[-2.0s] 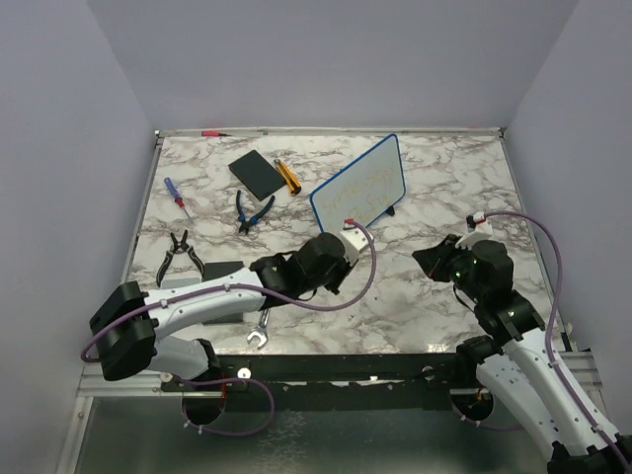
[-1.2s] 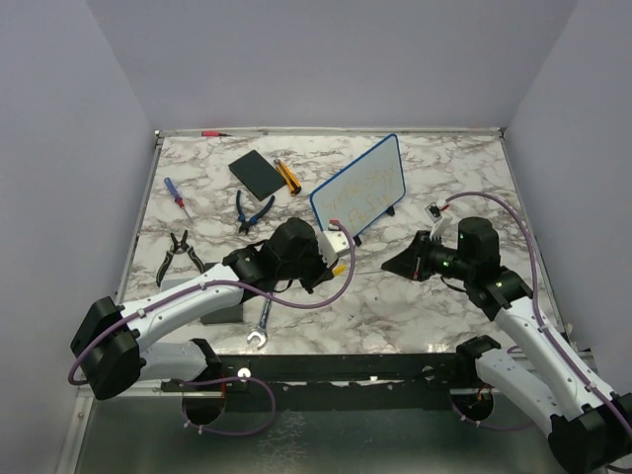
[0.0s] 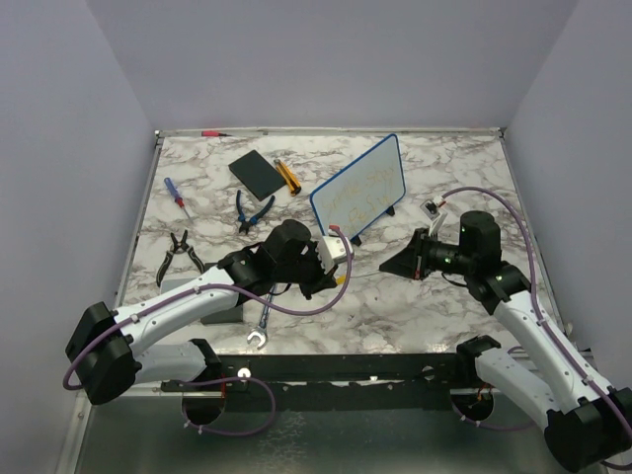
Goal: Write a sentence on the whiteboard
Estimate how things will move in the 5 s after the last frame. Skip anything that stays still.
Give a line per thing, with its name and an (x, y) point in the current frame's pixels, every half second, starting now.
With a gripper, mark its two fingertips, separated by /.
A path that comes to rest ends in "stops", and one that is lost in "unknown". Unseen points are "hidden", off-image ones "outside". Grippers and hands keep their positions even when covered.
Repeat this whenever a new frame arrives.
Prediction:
white marker pen: (371, 274) (372, 271) (375, 265) (371, 270) (371, 271) (370, 275) (366, 279) (362, 280) stops
robot's left gripper: (337, 284)/(337, 284) (337, 285)/(337, 285) (337, 285)/(337, 285) (338, 285)/(338, 285) (338, 285)/(338, 285) (337, 288)/(337, 288) (335, 293)/(335, 293) (333, 294)/(333, 294) (333, 295)/(333, 295) (333, 297)/(333, 297) (337, 291)/(337, 291)

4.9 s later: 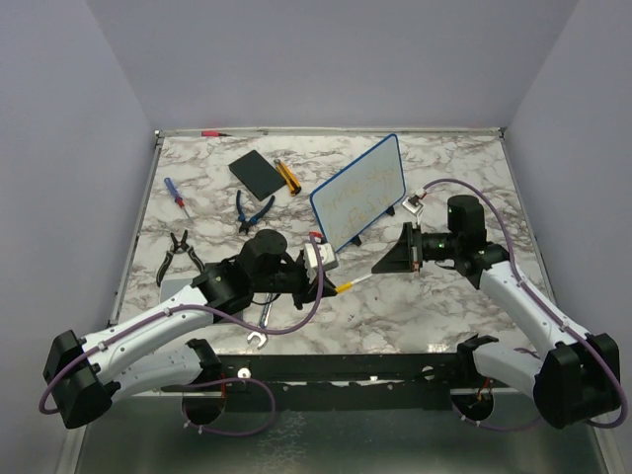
white marker pen: (360, 279) (360, 279) (359, 278) (357, 277) (355, 276) (345, 280) (340, 285) (354, 285) (362, 287) (362, 294) (362, 292)
yellow marker cap: (344, 287) (343, 286) (342, 285) (340, 283) (337, 281) (325, 287) (321, 292) (335, 291) (344, 293) (344, 299) (342, 297)
robot's left gripper: (337, 291)/(337, 291) (337, 289)/(337, 289) (338, 287)/(338, 287) (337, 284)/(337, 284) (332, 285)/(332, 285) (322, 290)/(322, 290) (315, 295)/(315, 295) (312, 257)/(326, 271) (270, 215)/(299, 225) (253, 212)/(283, 217) (237, 209)/(269, 210)
robot's right gripper: (373, 270)/(373, 270) (371, 269)/(372, 269) (371, 269)/(371, 270) (370, 267)/(370, 267) (362, 269)/(362, 269) (349, 275)/(349, 275) (341, 281)/(341, 281) (349, 271)/(349, 271) (369, 289)/(370, 289) (365, 288)/(378, 291) (375, 255)/(403, 259)

